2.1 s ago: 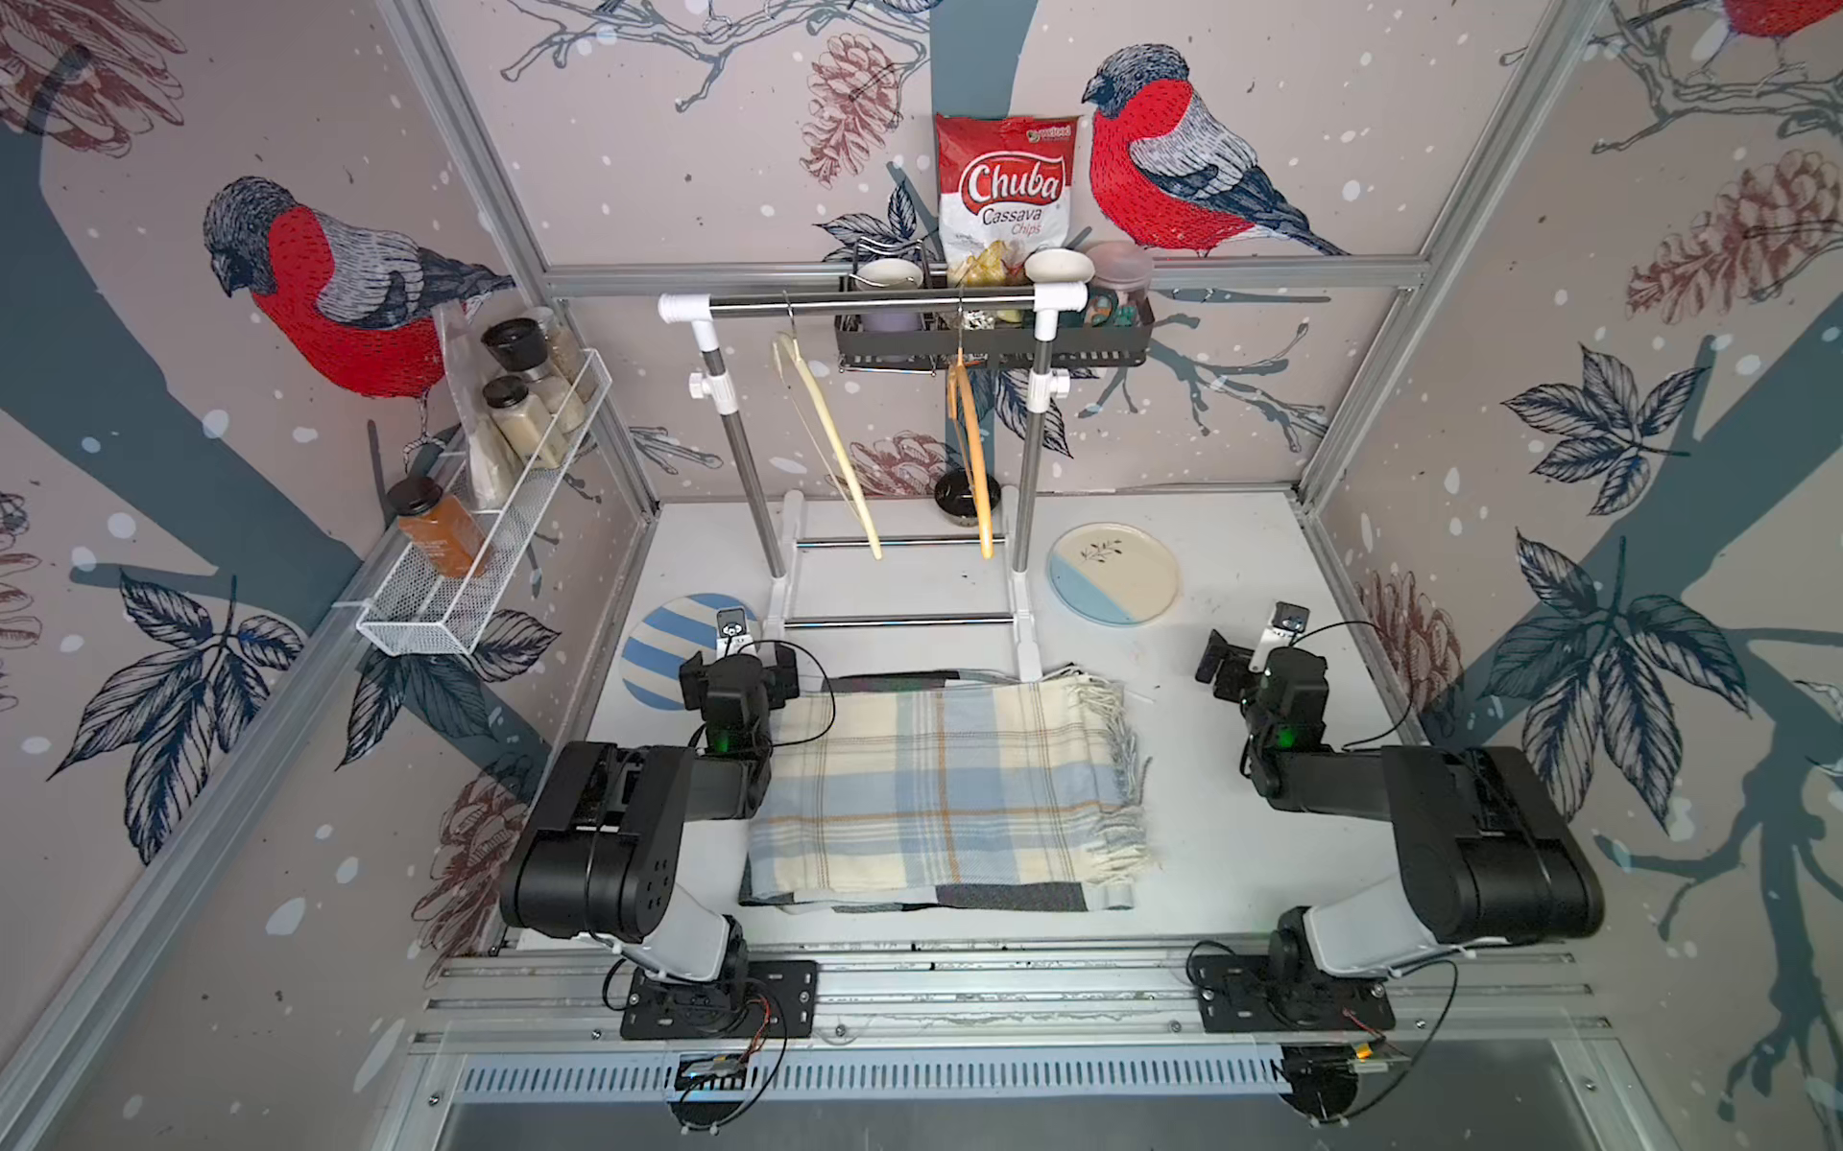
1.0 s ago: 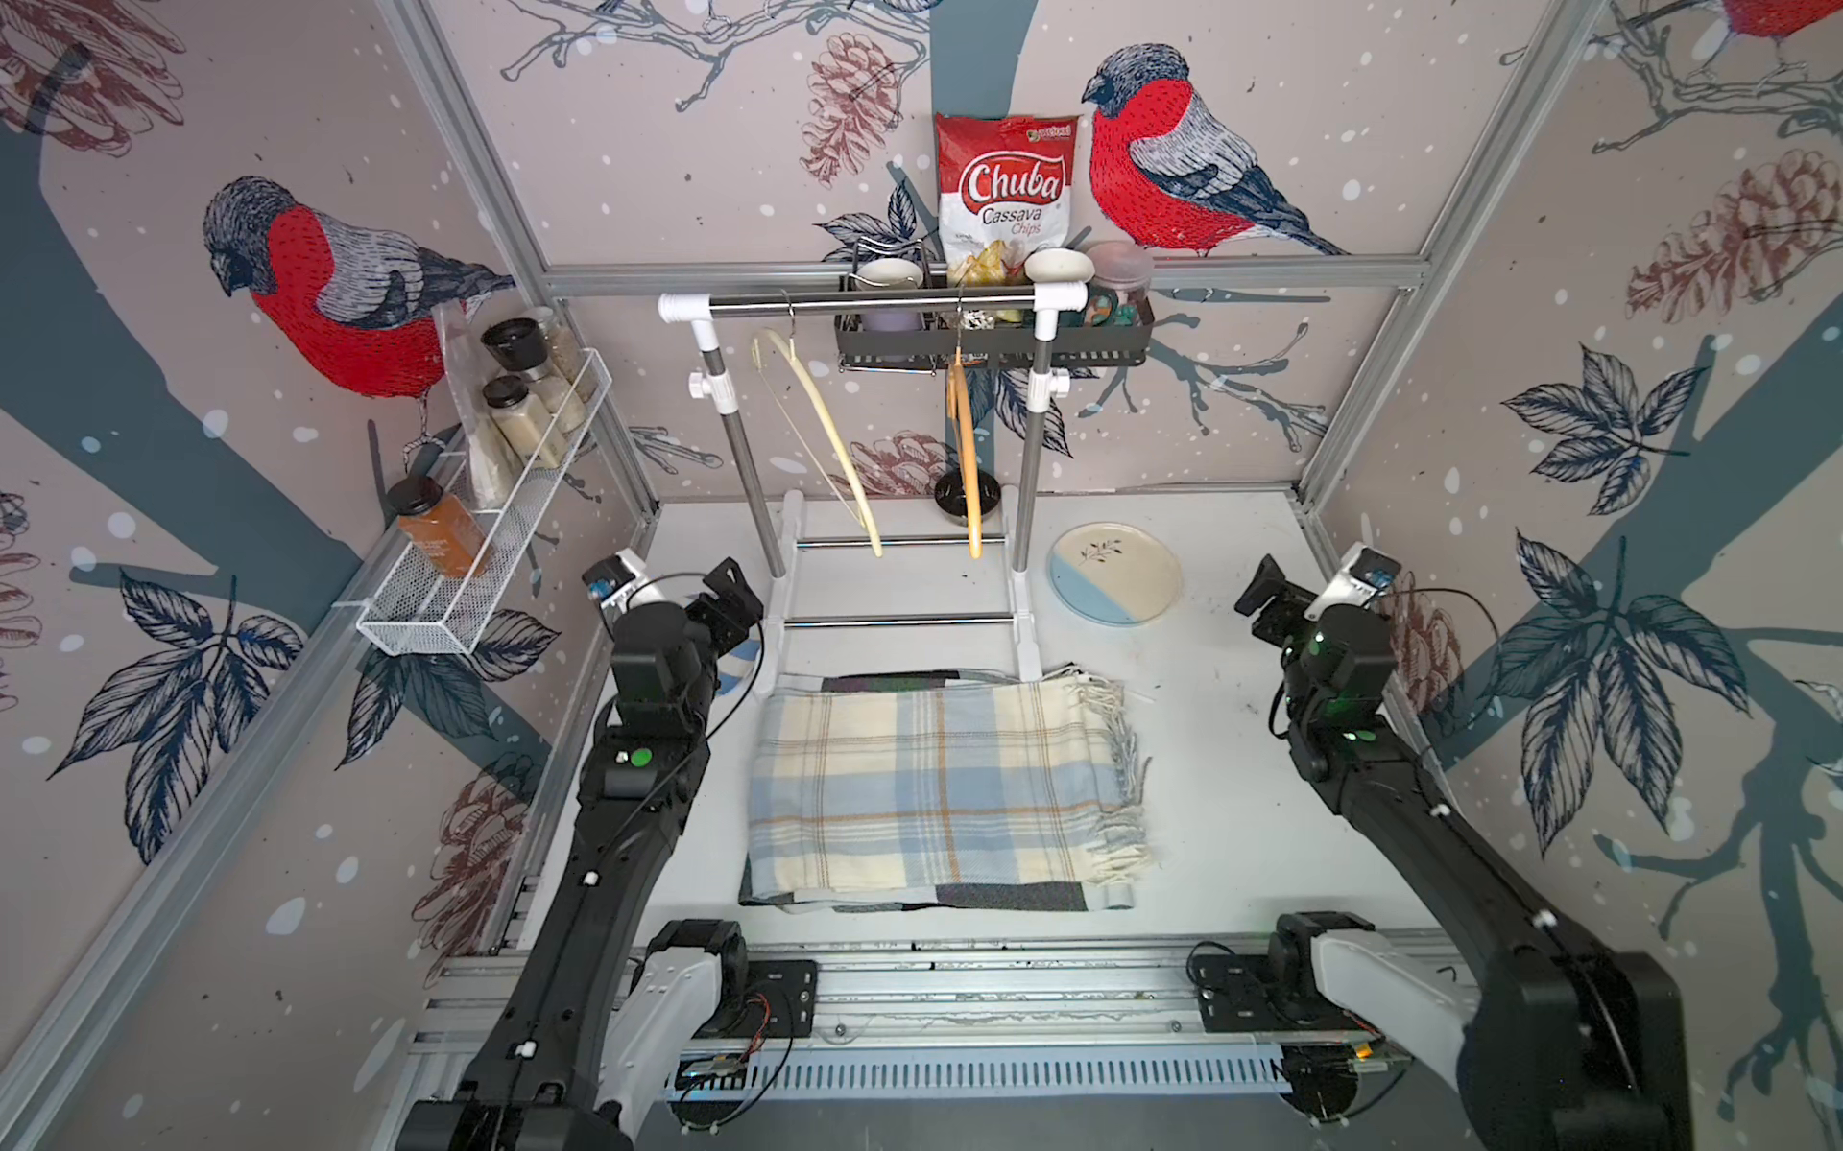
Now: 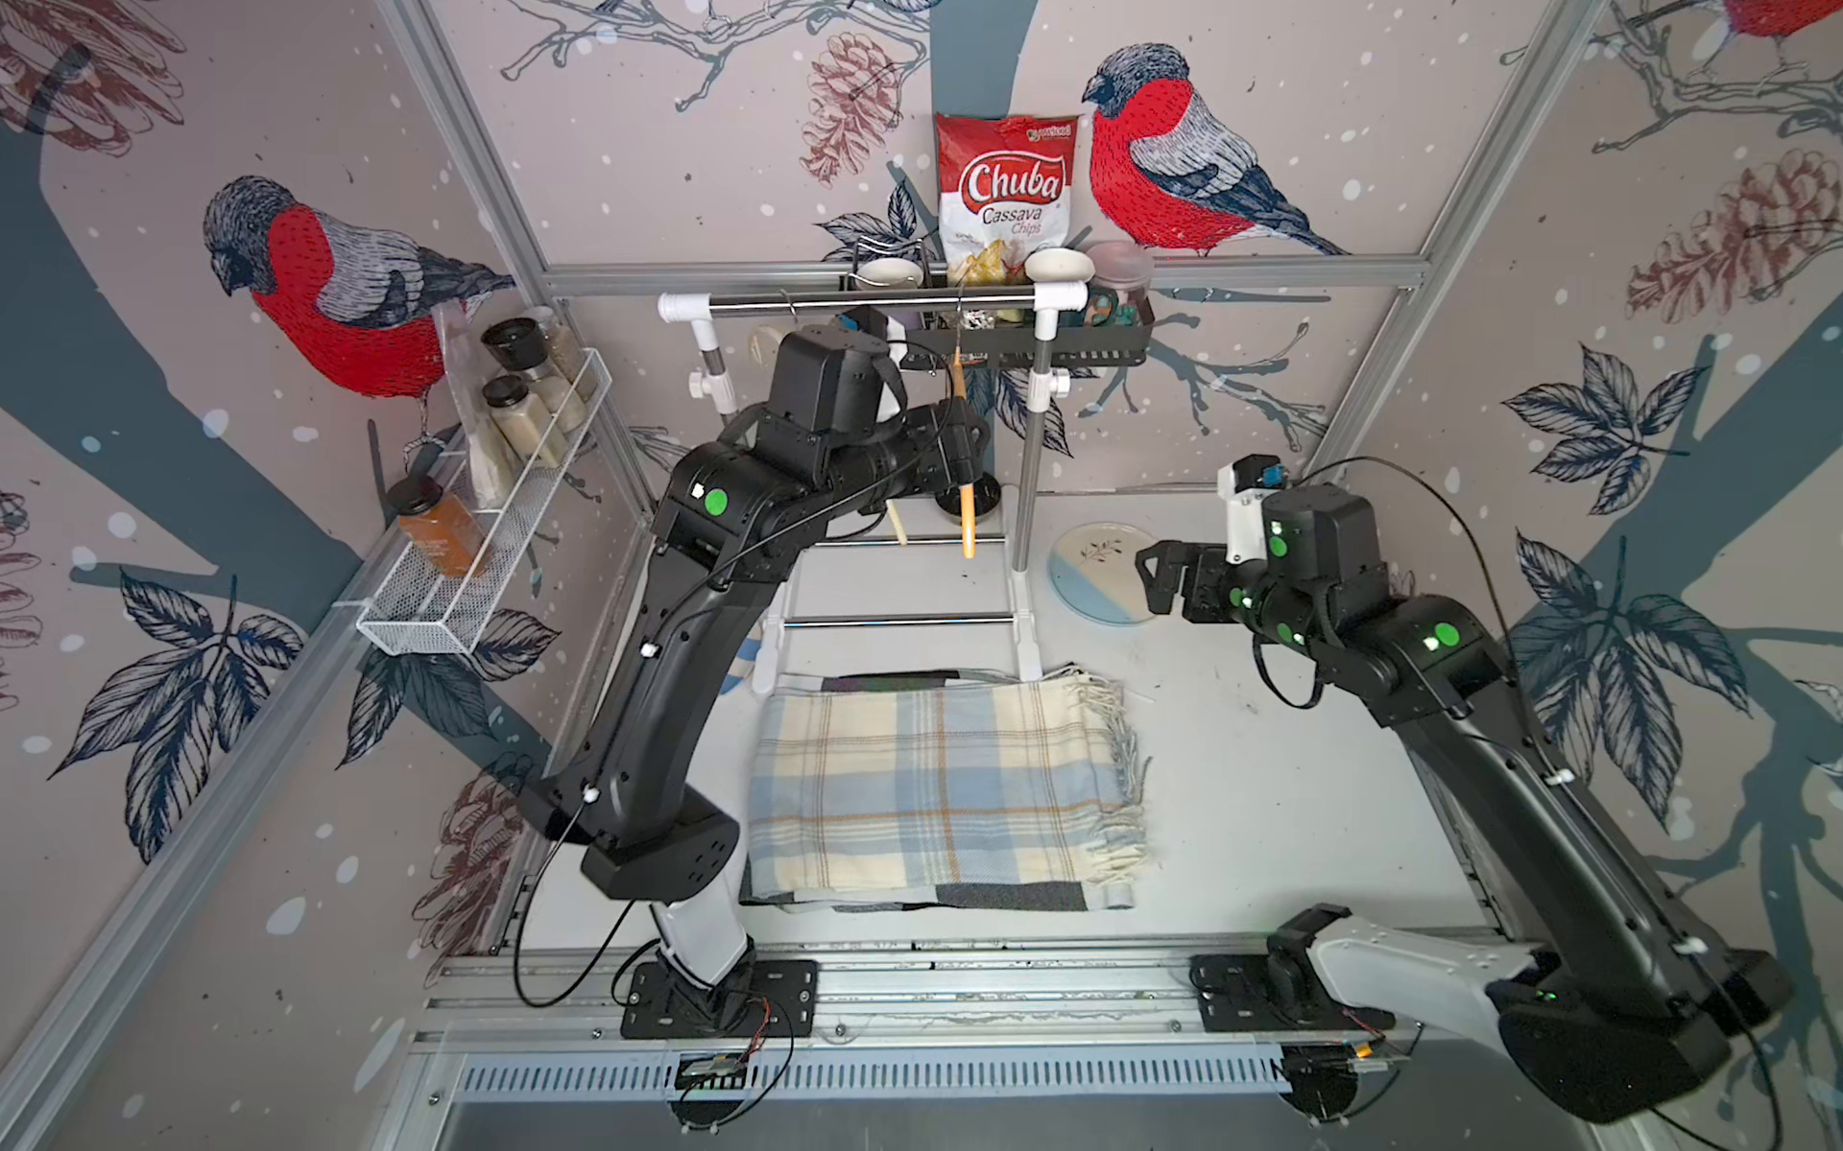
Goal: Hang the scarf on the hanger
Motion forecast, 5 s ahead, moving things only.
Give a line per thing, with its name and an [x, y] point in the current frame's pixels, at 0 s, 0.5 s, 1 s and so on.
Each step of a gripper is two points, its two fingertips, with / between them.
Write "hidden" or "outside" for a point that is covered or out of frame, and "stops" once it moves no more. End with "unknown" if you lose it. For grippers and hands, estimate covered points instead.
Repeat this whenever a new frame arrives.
orange wooden hanger: [962, 446] [951, 450] [918, 461] [909, 550] [905, 722] [911, 722] [918, 726] [915, 758] [918, 805] stops
robot's left gripper: [915, 444]/[983, 428] [937, 453]/[954, 453] [920, 443]/[930, 443] [891, 575]/[900, 575] [904, 740]/[912, 743] [906, 752]/[913, 755] [914, 755]/[921, 759] [881, 739]/[952, 772] [738, 786]/[810, 756] [756, 784]/[786, 770] [804, 742]/[817, 736]
robot's right gripper: [1139, 560]/[1223, 562] [1188, 577]/[1272, 587] [1190, 586]/[1271, 599] [1186, 594]/[1262, 607] [1098, 672]/[1159, 672] [998, 595]/[1054, 613] [951, 605]/[992, 625] [967, 642]/[971, 644] [966, 714]/[969, 715] [978, 731]/[981, 732] [992, 731]/[995, 732]

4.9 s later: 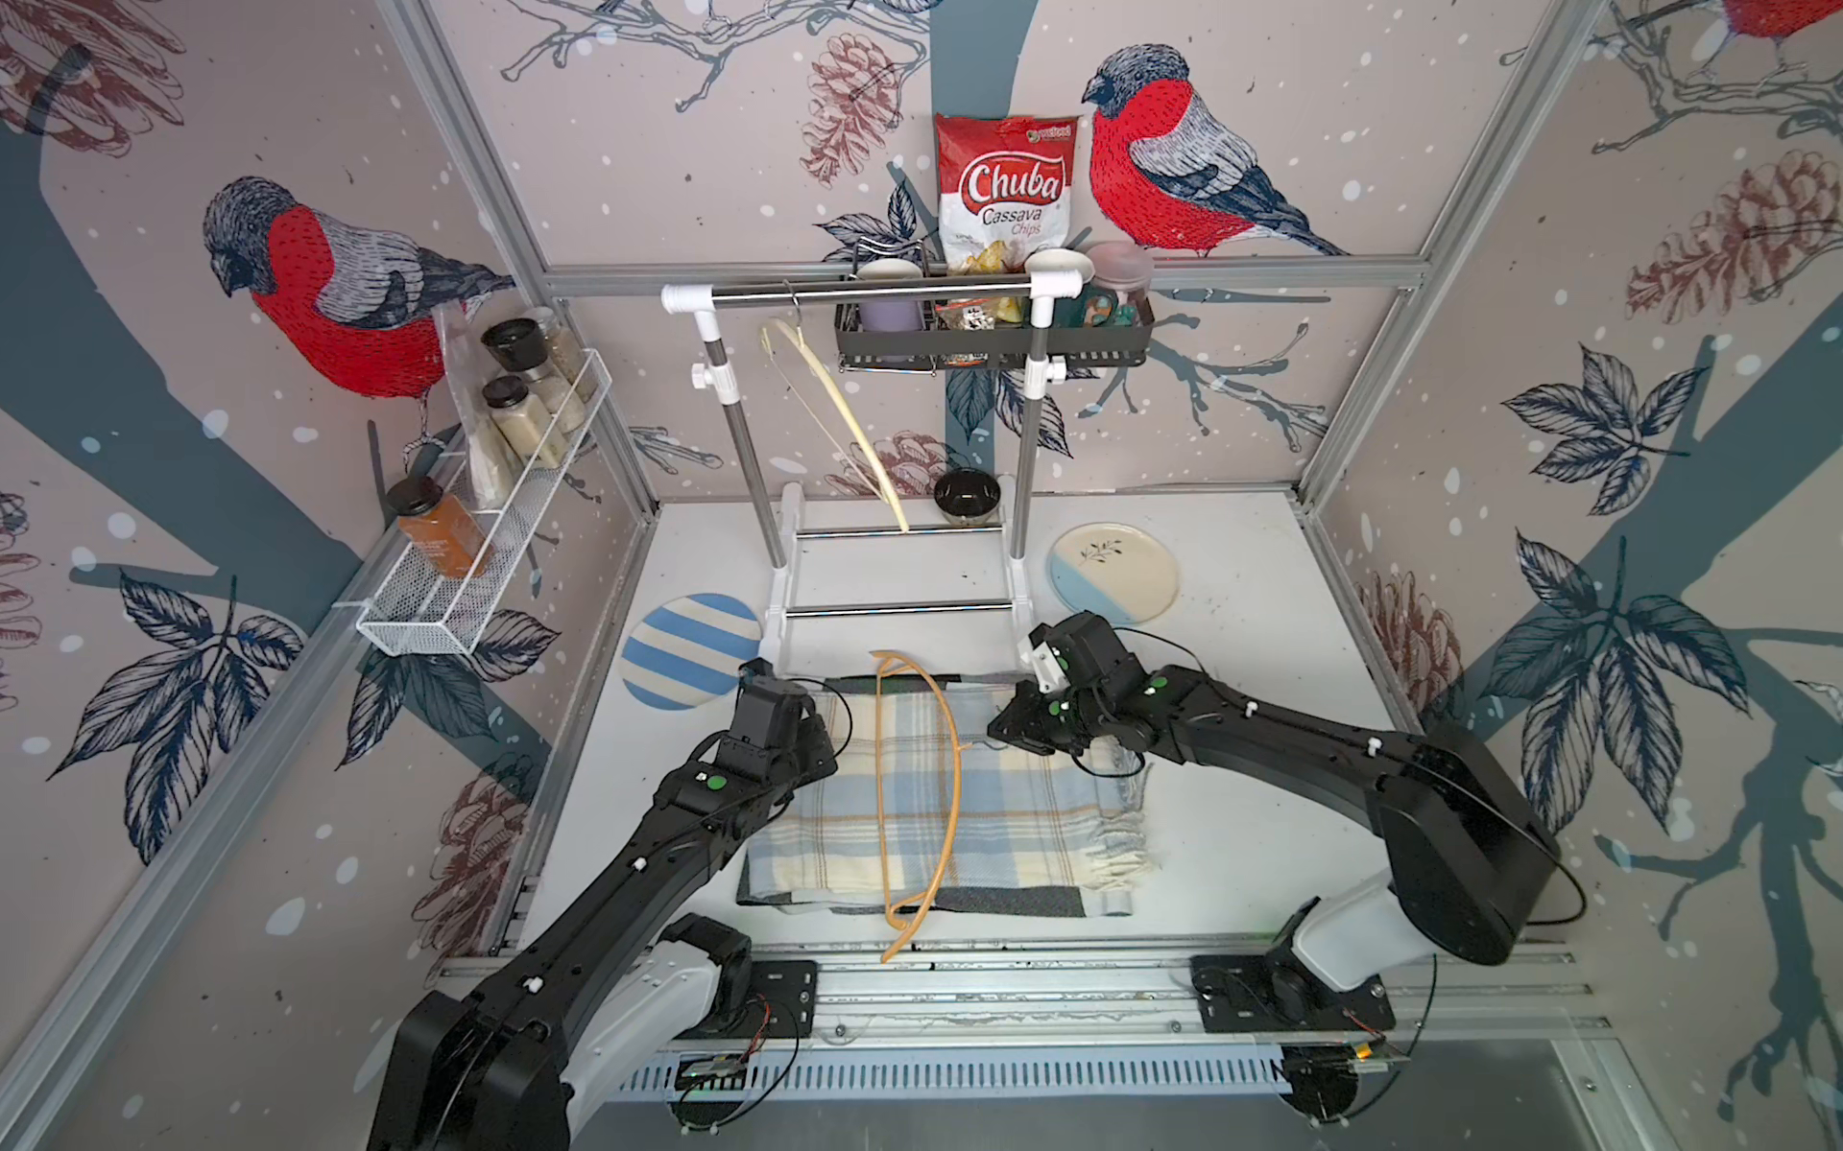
orange wooden hanger: [919, 794] [919, 794] [921, 792] [939, 786] [972, 783] [977, 790] [973, 797] [968, 797] [964, 795] [951, 791] [937, 791]
cream and blue plaid scarf: [945, 788] [945, 788] [951, 788] [994, 788] [1010, 795] stops
robot's left gripper: [812, 742]/[815, 741] [725, 780]/[768, 757] [779, 758]/[781, 757] [930, 742]/[932, 742] [1001, 763]/[1003, 762] [978, 743]/[1012, 743] [956, 803]/[958, 803] [991, 820]/[1005, 822] [941, 769]/[989, 778] [933, 794]/[983, 812] [927, 786]/[967, 799]
robot's right gripper: [991, 731]/[994, 732] [990, 732]/[993, 733] [985, 733]/[988, 735] [1015, 726]/[1018, 727] [1046, 722]/[1049, 724] [1043, 726]/[1045, 728] [1040, 729]/[1043, 731] [1028, 729]/[1031, 730] [1029, 723]/[1032, 725] [1000, 723]/[1019, 733] [958, 711]/[983, 728]

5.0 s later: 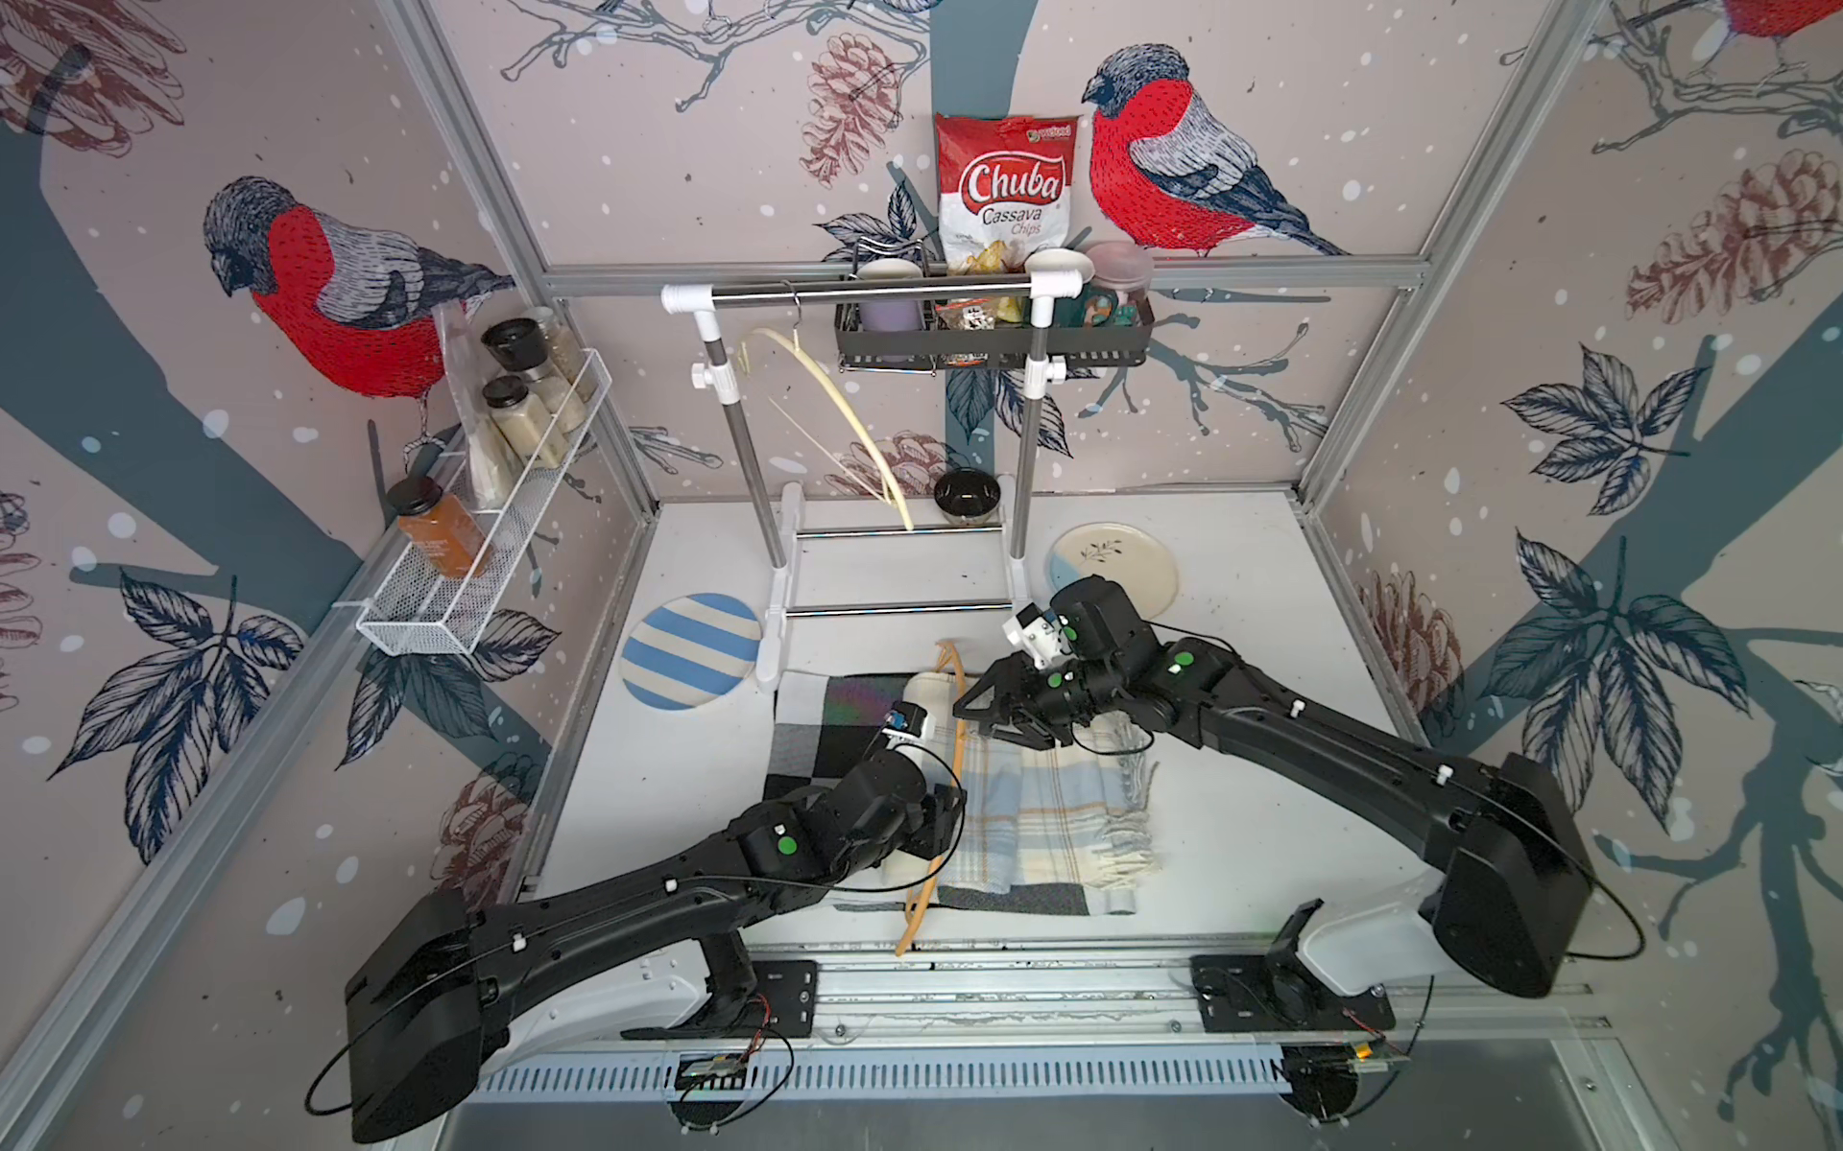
orange wooden hanger: [936, 791] [898, 786] [896, 786] [900, 781] [941, 767] [937, 746] [924, 699] [890, 684] [887, 683] [892, 676] [904, 655]
cream and blue plaid scarf: [1017, 788] [1017, 788] [1017, 788] [1017, 781] [1048, 774] [1038, 772] [996, 742] [958, 727] [945, 729] [932, 718] [927, 691]
robot's left gripper: [923, 784]/[963, 796] [900, 790]/[906, 791] [896, 790]/[904, 791] [898, 785]/[906, 786] [936, 772]/[943, 772] [931, 757]/[938, 757] [913, 705]/[921, 706] [885, 675]/[895, 675] [887, 676]/[896, 676] [897, 673]/[906, 673] [906, 646]/[915, 646]
robot's right gripper: [954, 711]/[979, 729] [975, 687]/[1005, 709] [989, 760]/[1027, 776] [987, 757]/[991, 759] [1103, 740]/[1106, 742] [1102, 770]/[1105, 772] [1065, 745]/[1068, 746] [1017, 735]/[1020, 737] [1003, 749]/[1006, 751] [978, 760]/[989, 769] [1026, 675]/[1055, 697]

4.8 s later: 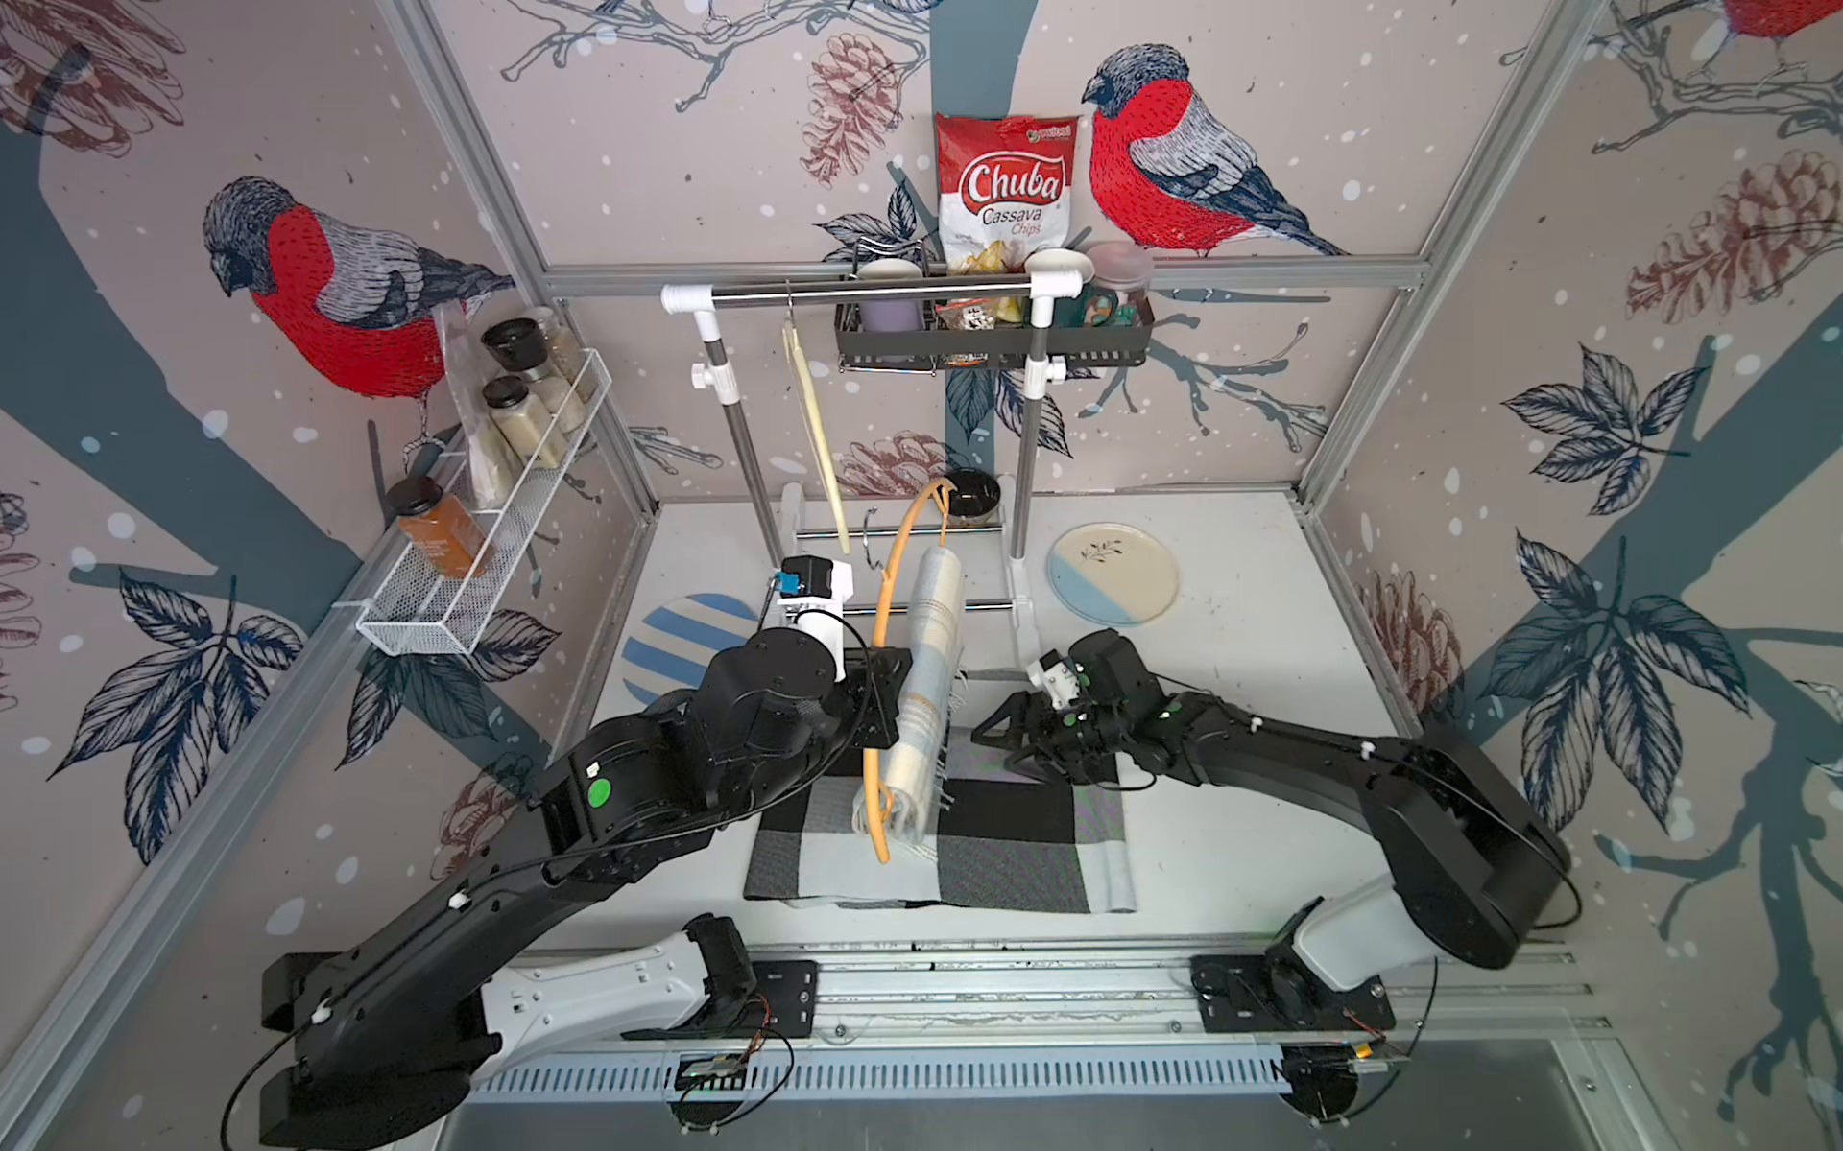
orange wooden hanger: [896, 662] [913, 647] [916, 643] [916, 639] [956, 633] [971, 518] [971, 462] [974, 466] [981, 478] [978, 454] [975, 439]
cream and blue plaid scarf: [921, 696] [933, 685] [933, 683] [930, 682] [947, 719] [956, 650] [966, 599] [958, 597] [961, 601] [964, 585] [967, 575]
robot's left gripper: [899, 654]/[908, 655] [919, 638]/[929, 638] [922, 628]/[931, 628] [924, 625]/[934, 624] [844, 607]/[927, 626] [800, 663]/[882, 676] [801, 680]/[883, 689] [778, 650]/[865, 654] [777, 631]/[867, 636] [781, 642]/[869, 647] [782, 648]/[869, 654]
robot's right gripper: [974, 736]/[1005, 763] [989, 730]/[1016, 723] [904, 759]/[929, 727] [893, 734]/[895, 730] [945, 680]/[947, 678] [958, 521]/[960, 524] [963, 433]/[964, 438] [957, 469]/[958, 474] [961, 484]/[963, 488] [964, 447]/[964, 451] [961, 434]/[962, 439]

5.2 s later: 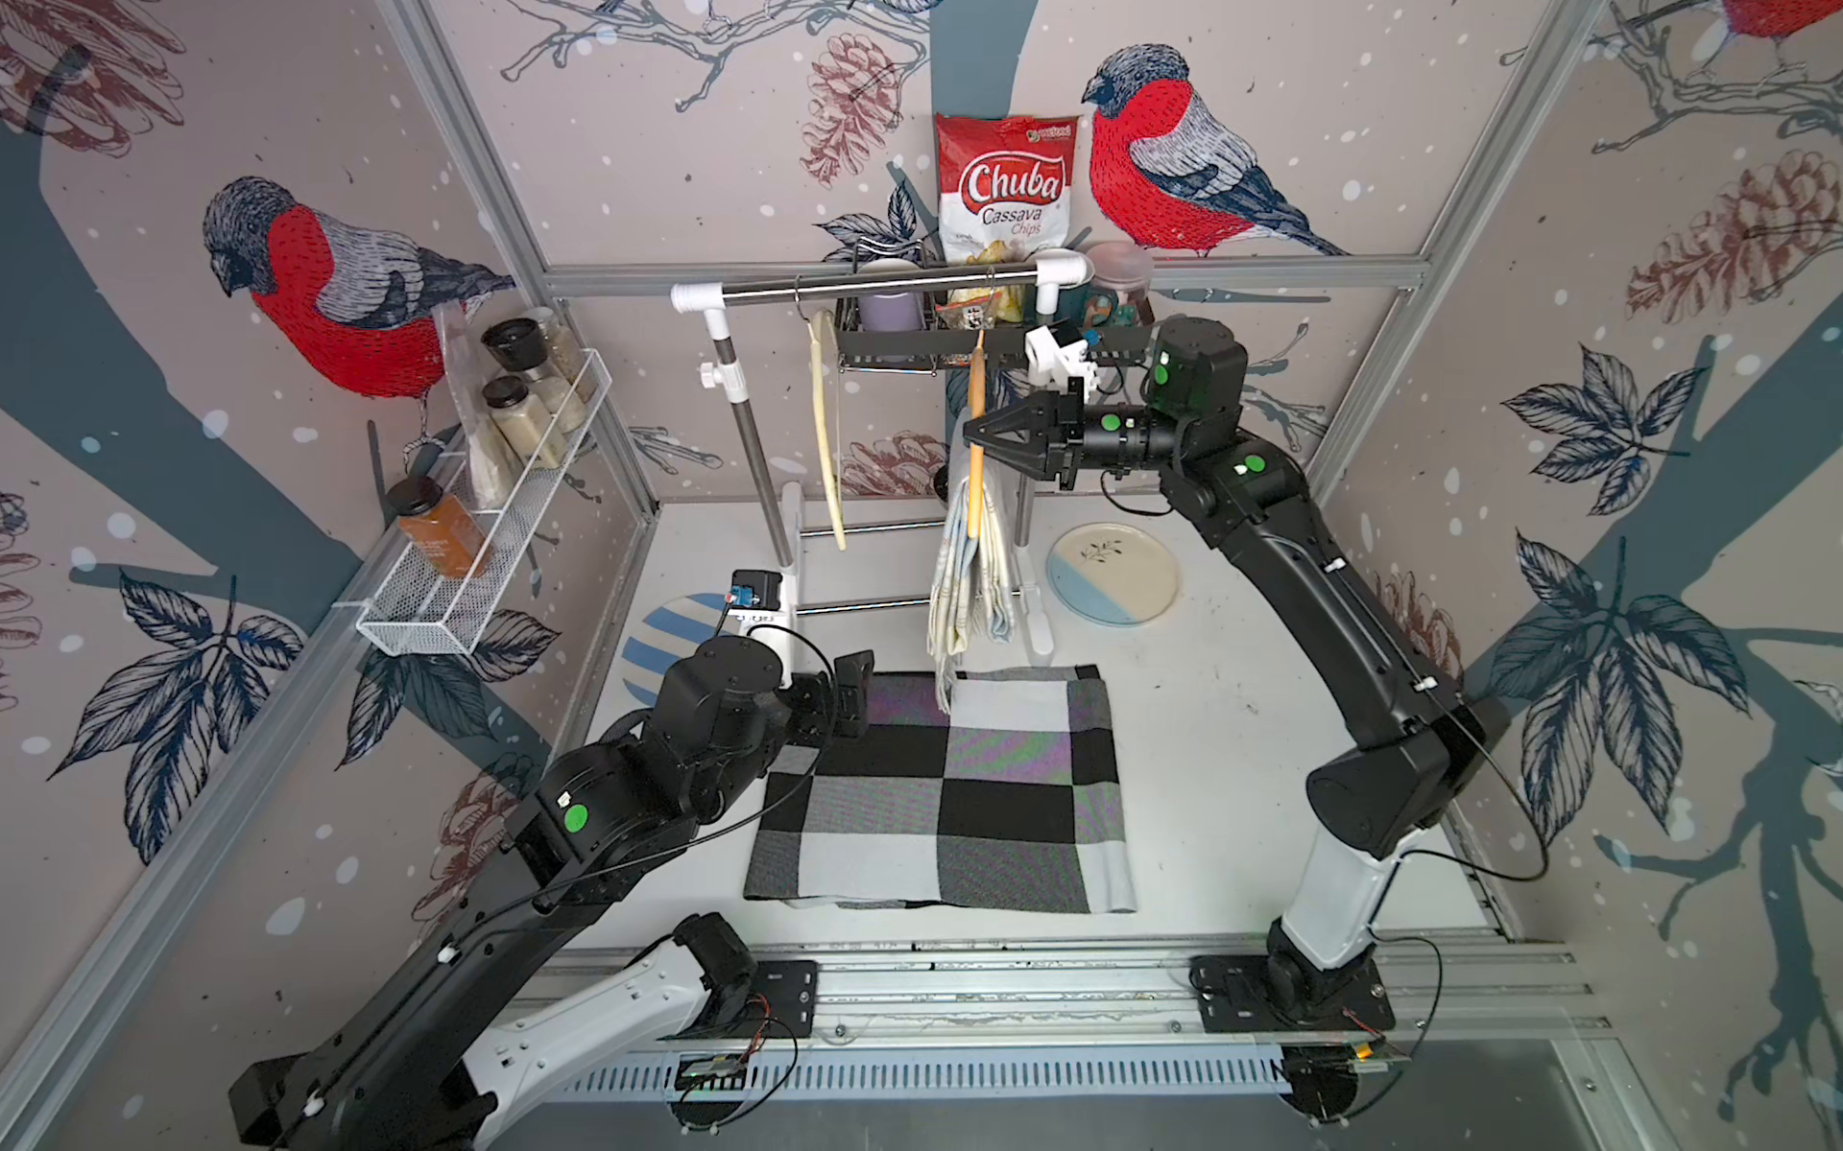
orange wooden hanger: [976, 437] [974, 421] [975, 417] [993, 402] [1006, 387] [1006, 368] [987, 414] [999, 423] stops
cream and blue plaid scarf: [971, 573] [968, 559] [965, 555] [992, 549] [1004, 543] [1003, 533] [976, 561] [999, 557] stops
robot's left gripper: [783, 649]/[869, 656] [783, 656]/[869, 663] [786, 663]/[872, 671] [787, 672]/[871, 679] [790, 674]/[873, 682] [792, 679]/[874, 692] [779, 676]/[863, 688] [760, 530]/[851, 523] [805, 481]/[834, 479] [780, 458]/[783, 458] [795, 454]/[860, 449]
robot's right gripper: [965, 431]/[965, 436] [969, 405]/[969, 411] [963, 401]/[961, 407] [1000, 372]/[998, 379] [1018, 352]/[1015, 360] [1027, 311]/[1023, 320] [987, 397]/[979, 418] [1074, 461]/[1083, 506] [1097, 514]/[1117, 545] [1114, 522]/[1135, 547] [1117, 529]/[1139, 552]

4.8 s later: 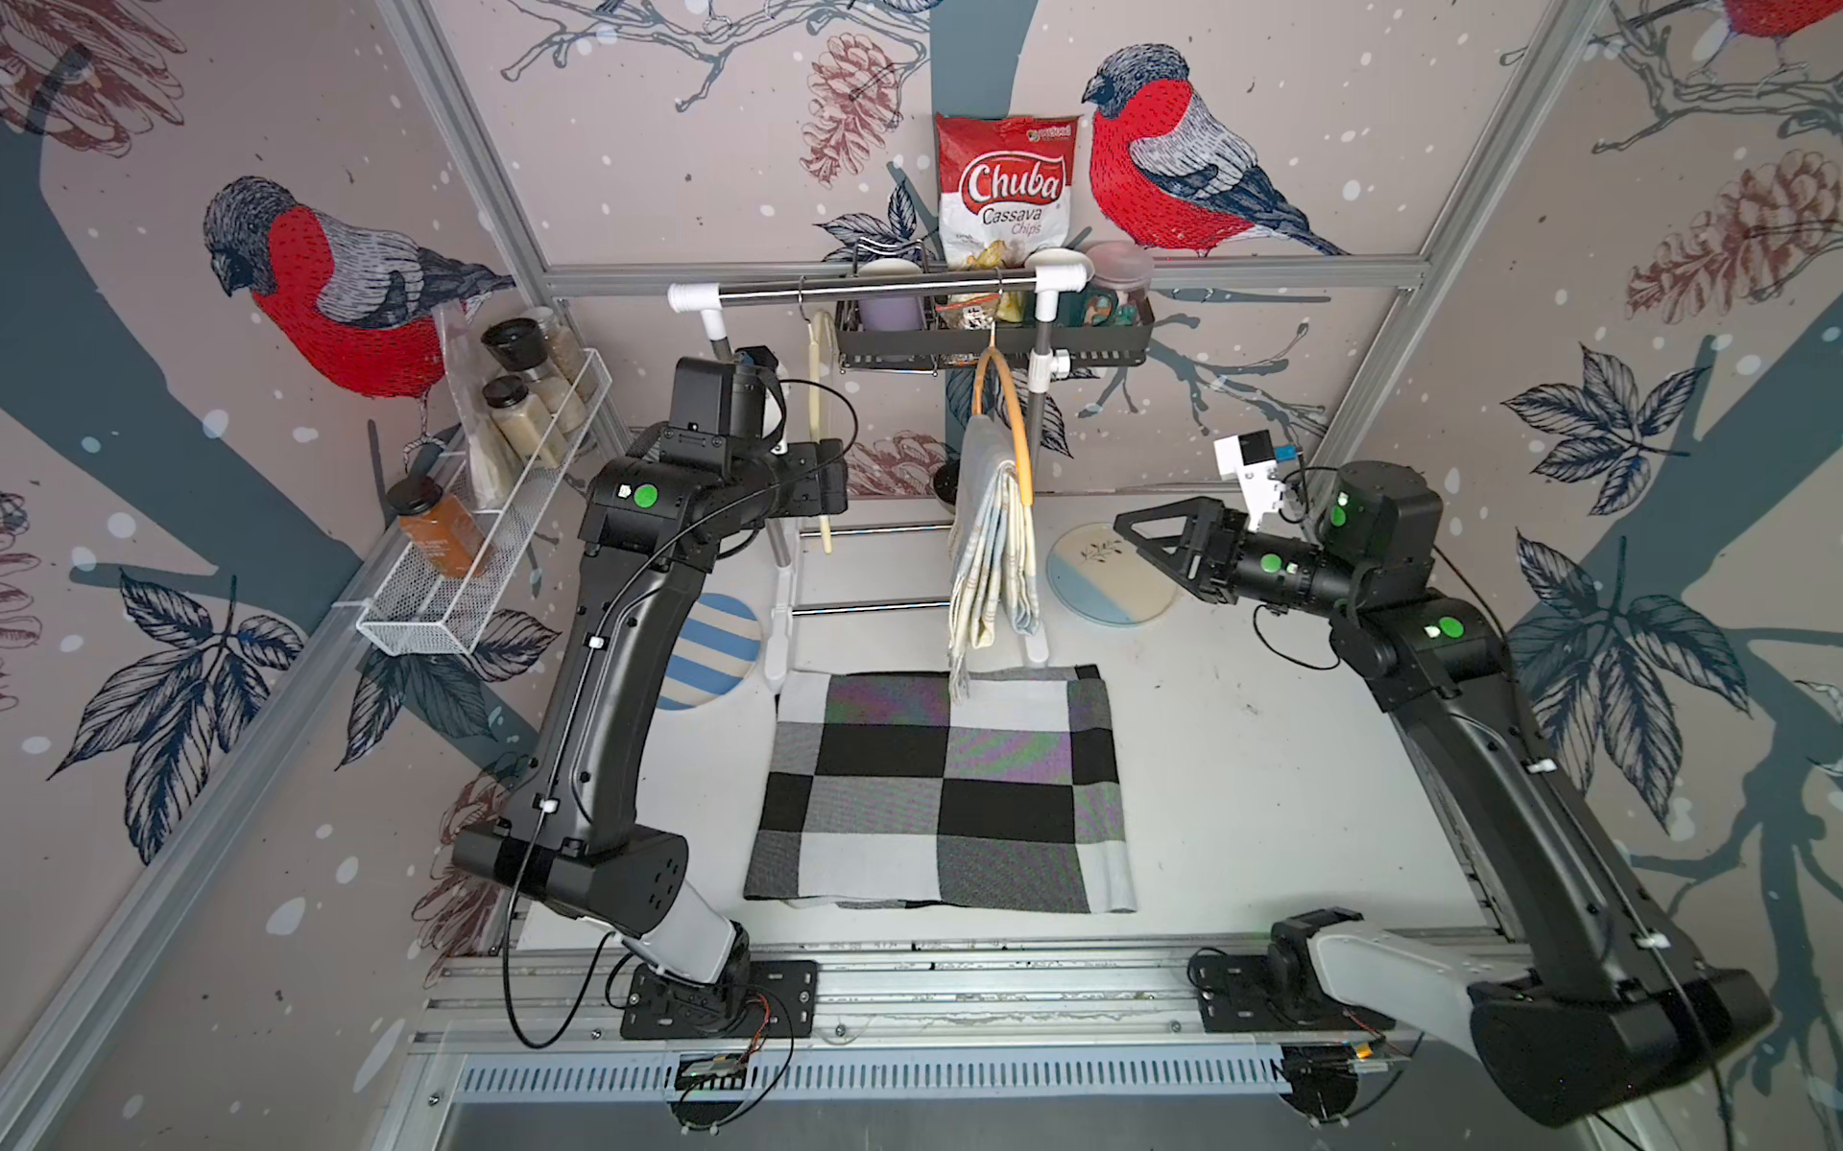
cream wooden hanger: [818, 432] [835, 426] [851, 418] [863, 415] [849, 425] [820, 425] [824, 494] [837, 622] [880, 709] [895, 734] [893, 734]
robot's left gripper: [766, 473]/[843, 469] [824, 435]/[827, 435] [780, 445]/[856, 436] [850, 438]/[913, 405] [890, 421]/[896, 418] [867, 411]/[871, 407] [881, 482]/[884, 480] [885, 681]/[887, 681] [923, 768]/[925, 769] [941, 789]/[942, 790] [938, 787]/[939, 788]
robot's right gripper: [1117, 523]/[1138, 547] [1117, 536]/[1140, 559] [1114, 542]/[1138, 564] [1113, 545]/[1138, 569] [1111, 553]/[1138, 575] [1103, 564]/[1130, 586] [1102, 570]/[1129, 591] [1090, 627]/[1118, 637] [992, 812]/[1018, 771] [881, 729]/[901, 705] [919, 709]/[937, 694]

